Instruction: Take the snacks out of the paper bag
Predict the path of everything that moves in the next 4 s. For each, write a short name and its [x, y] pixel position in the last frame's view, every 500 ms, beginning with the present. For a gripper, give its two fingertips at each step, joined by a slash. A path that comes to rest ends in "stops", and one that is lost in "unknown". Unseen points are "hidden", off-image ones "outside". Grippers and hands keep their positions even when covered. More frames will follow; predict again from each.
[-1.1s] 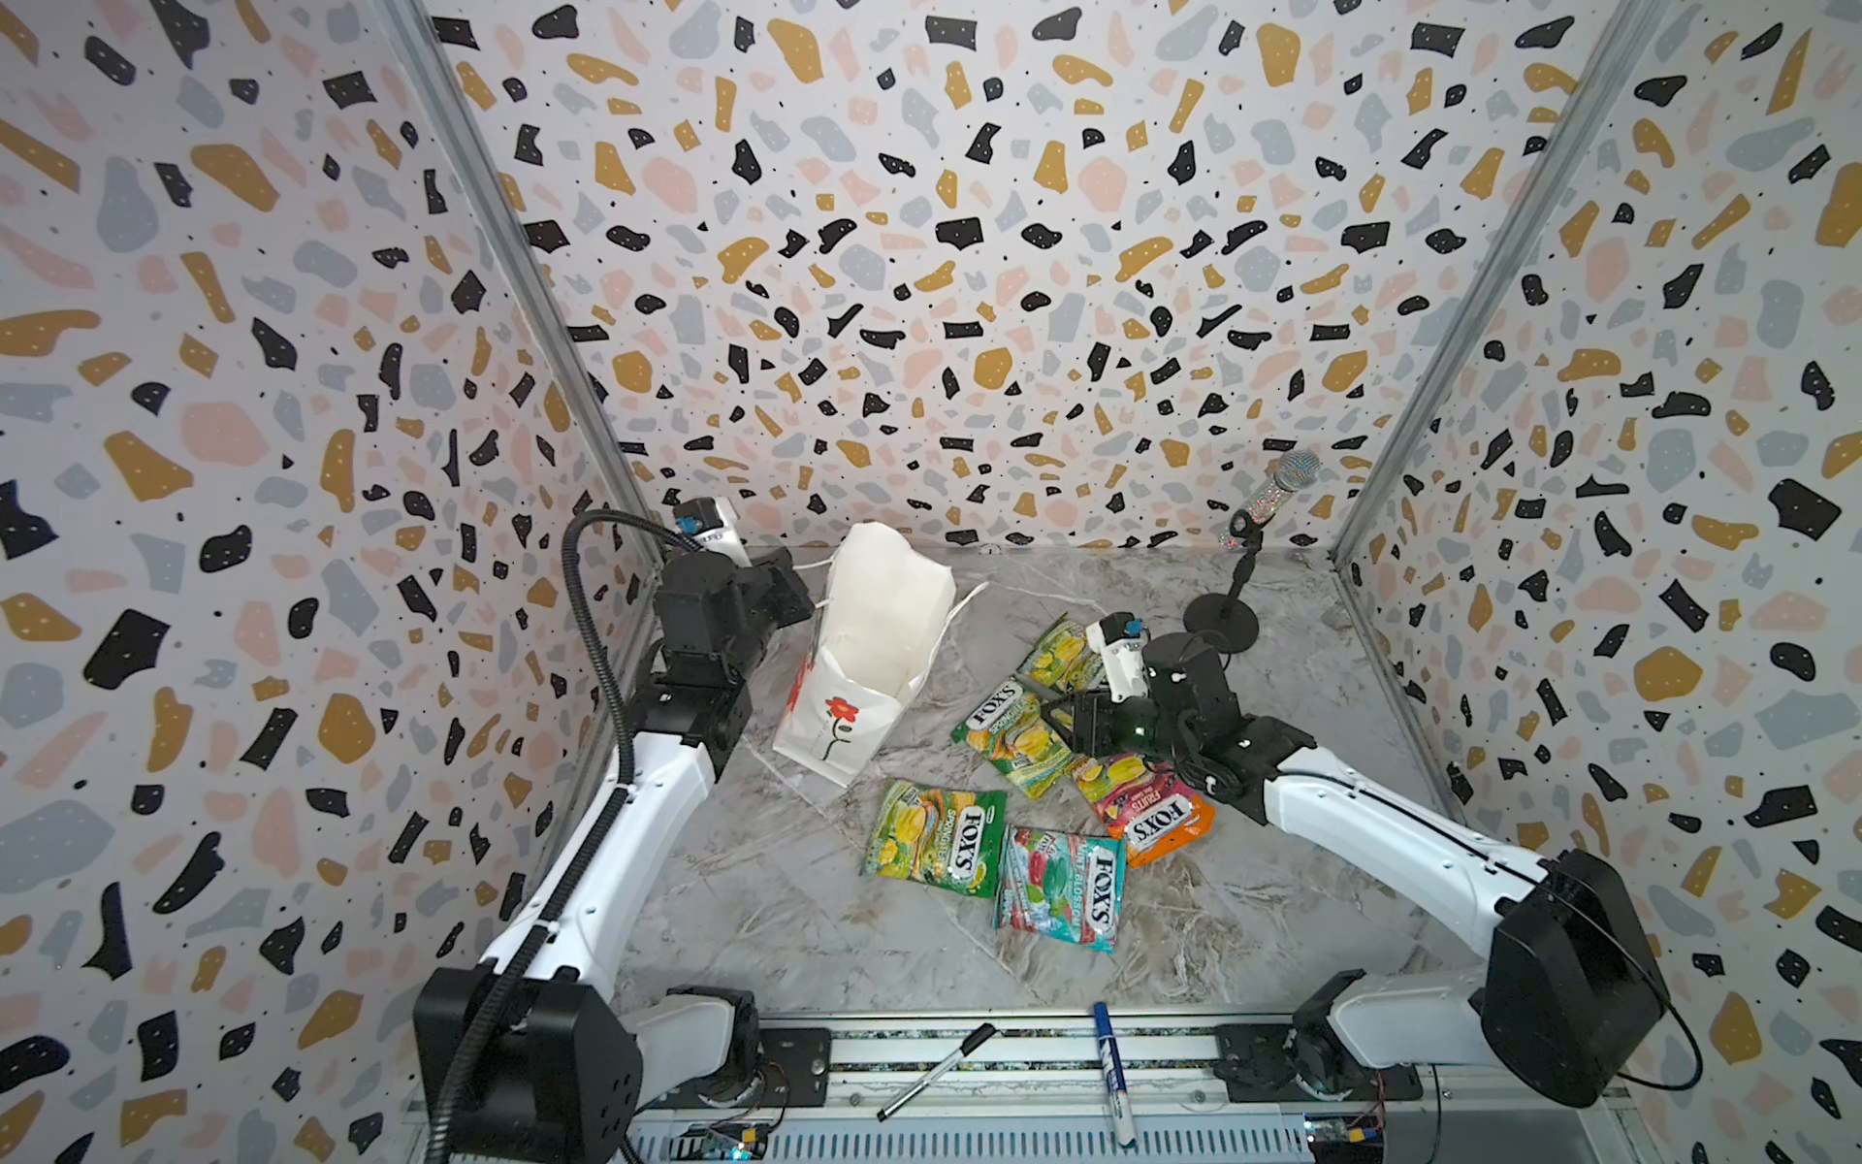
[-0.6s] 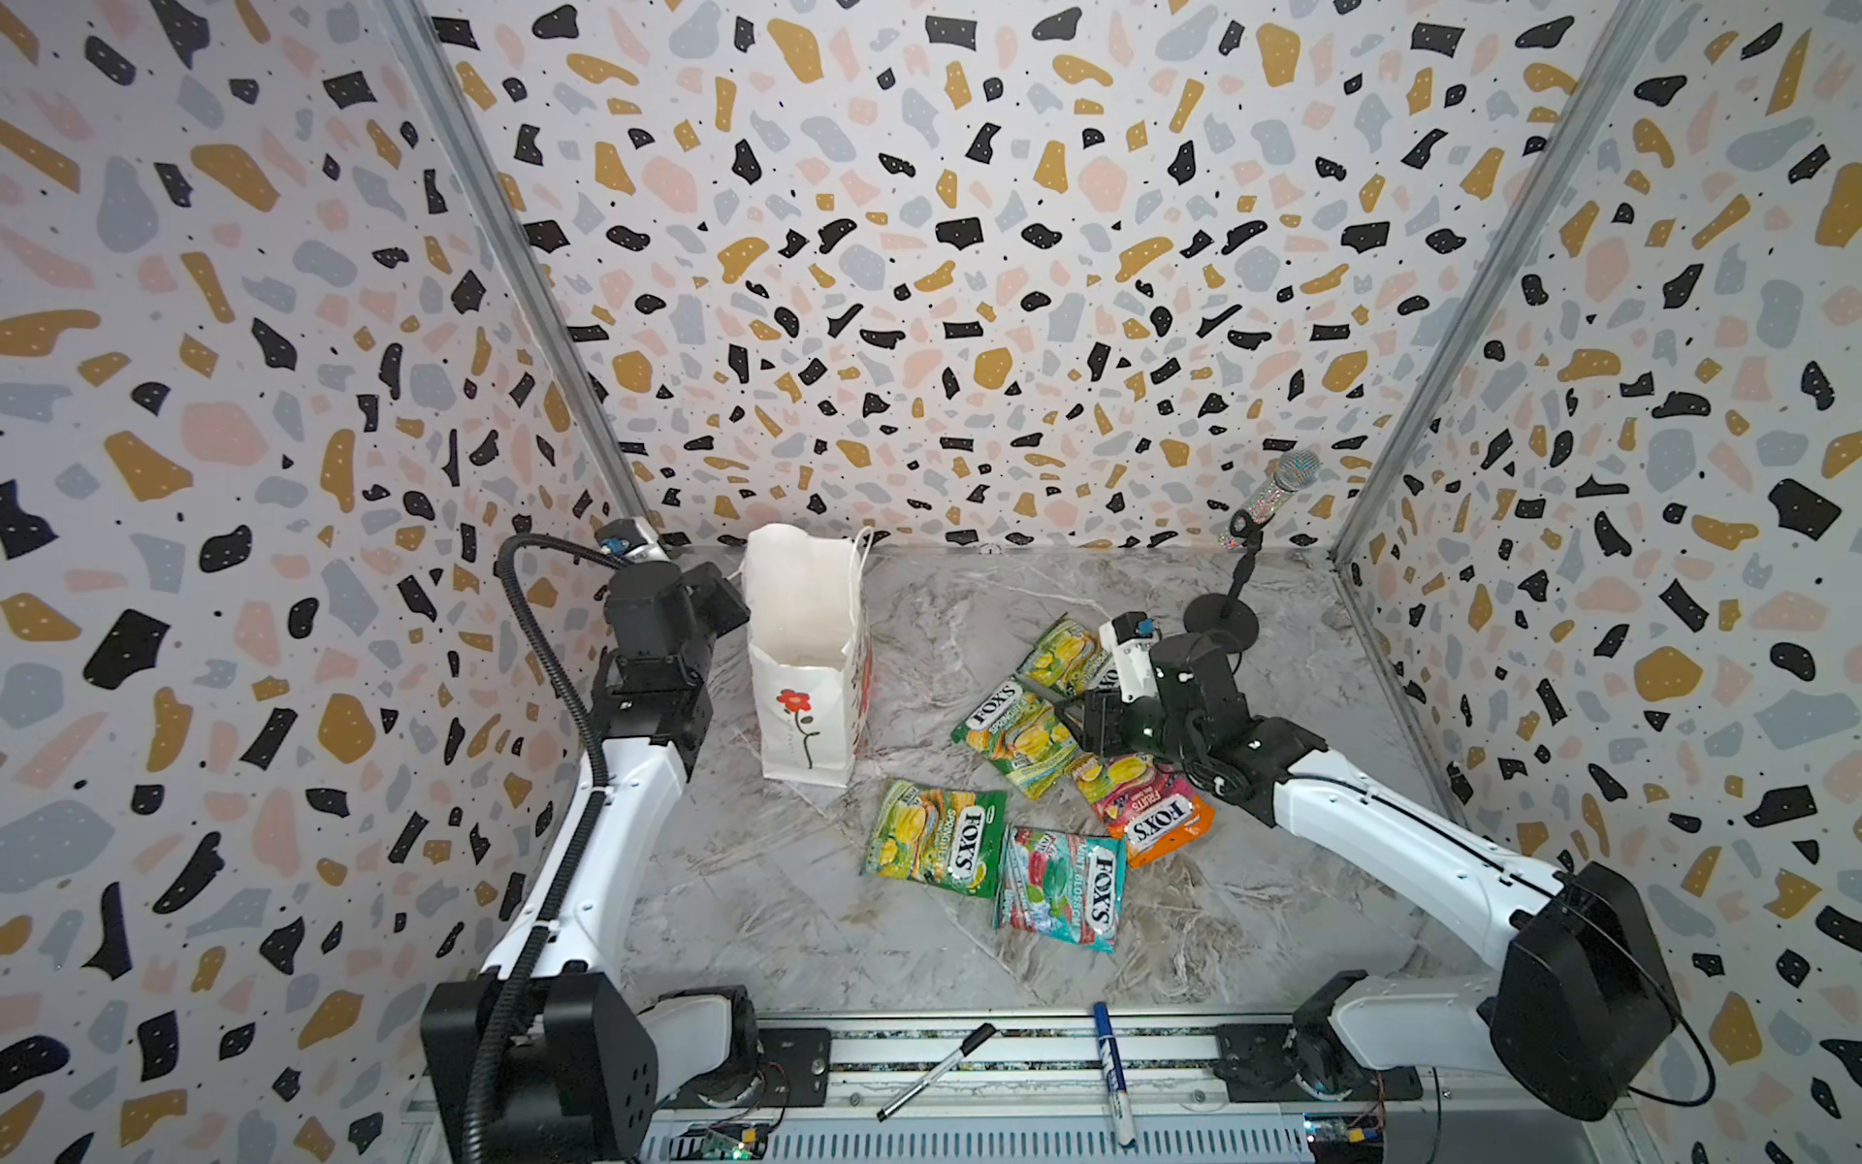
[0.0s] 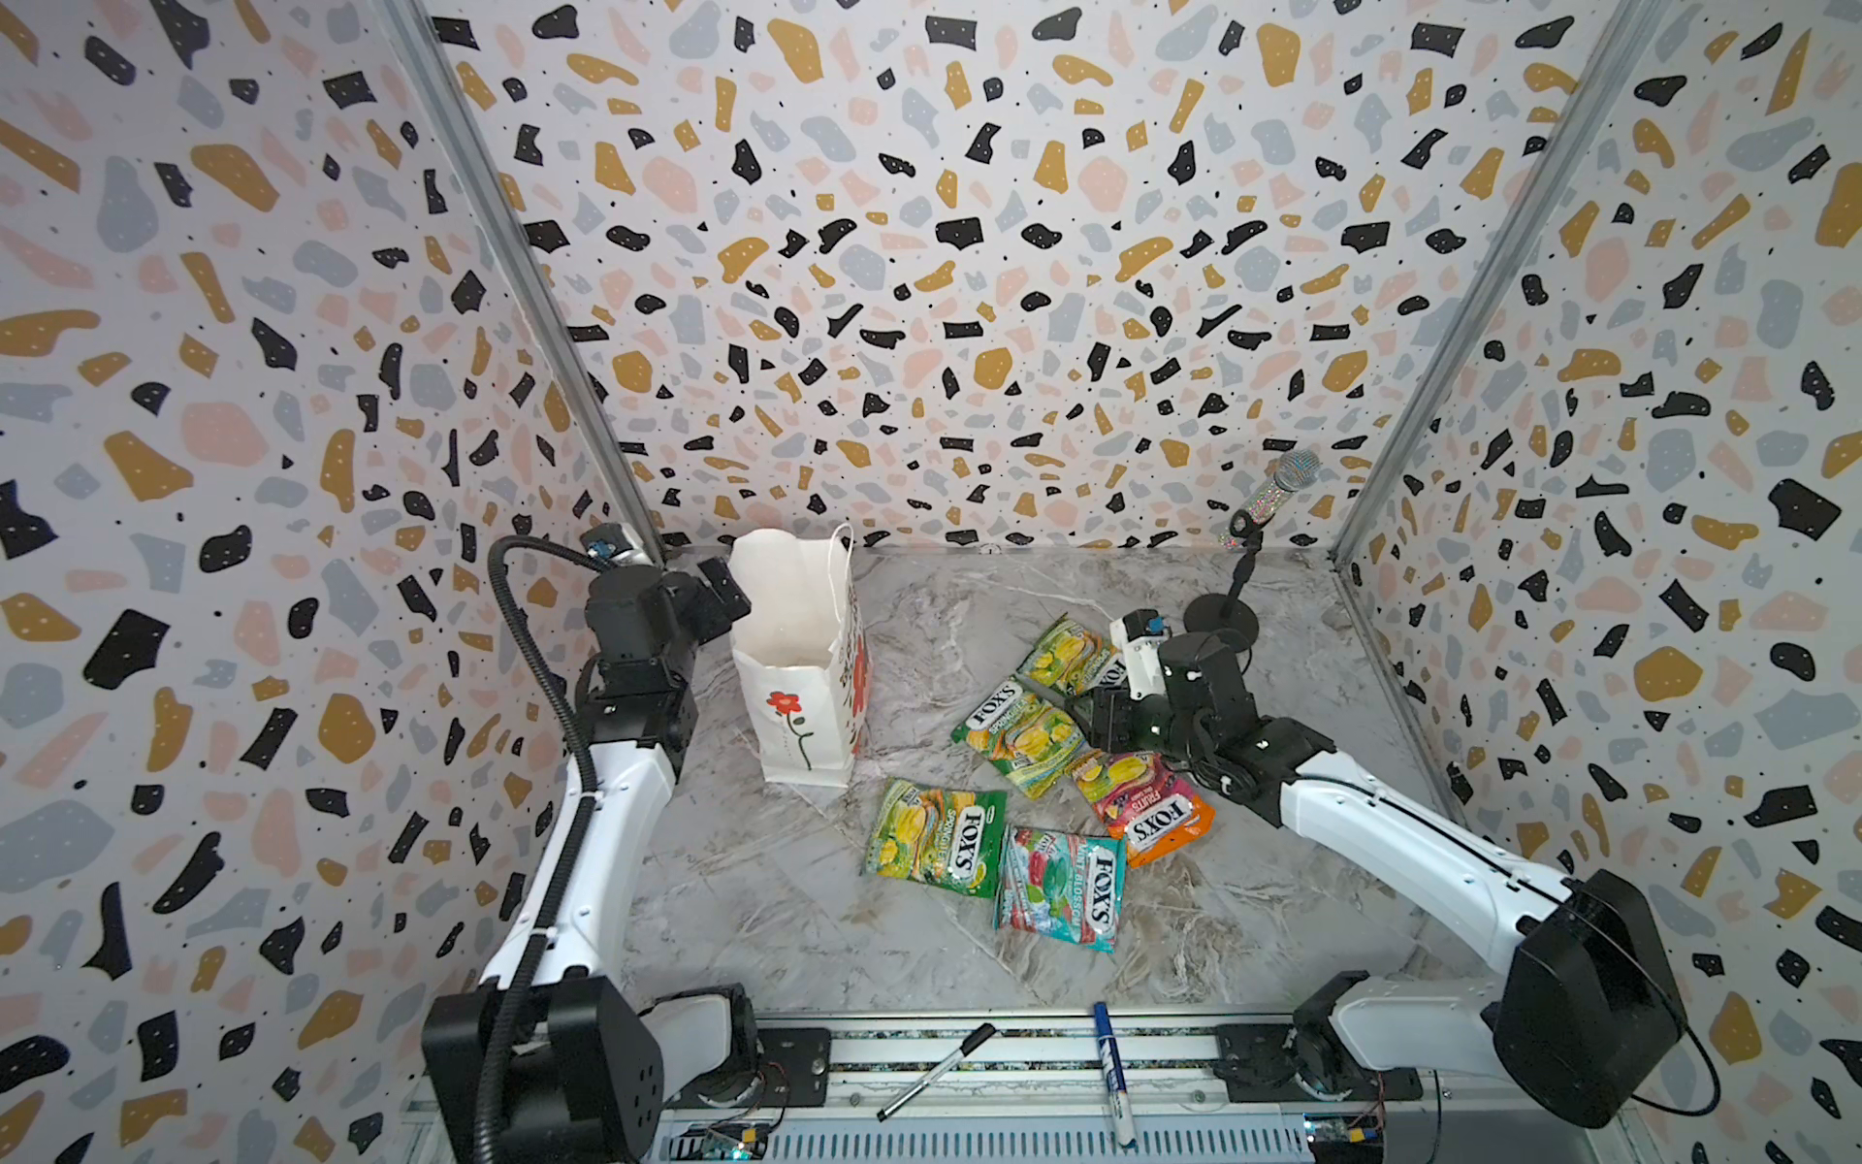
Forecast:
robot's left gripper: [644, 594]/[718, 560] [619, 620]/[703, 586] [631, 738]/[693, 691] [620, 777]/[680, 721] [642, 762]/[713, 725] [673, 745]/[747, 721] stops
robot's right gripper: [1065, 702]/[1093, 701] [1107, 694]/[1136, 695] [1177, 699]/[1210, 707] [1237, 707]/[1273, 722] [1238, 710]/[1280, 714] [1237, 705]/[1281, 705] [1225, 710]/[1296, 710] stops

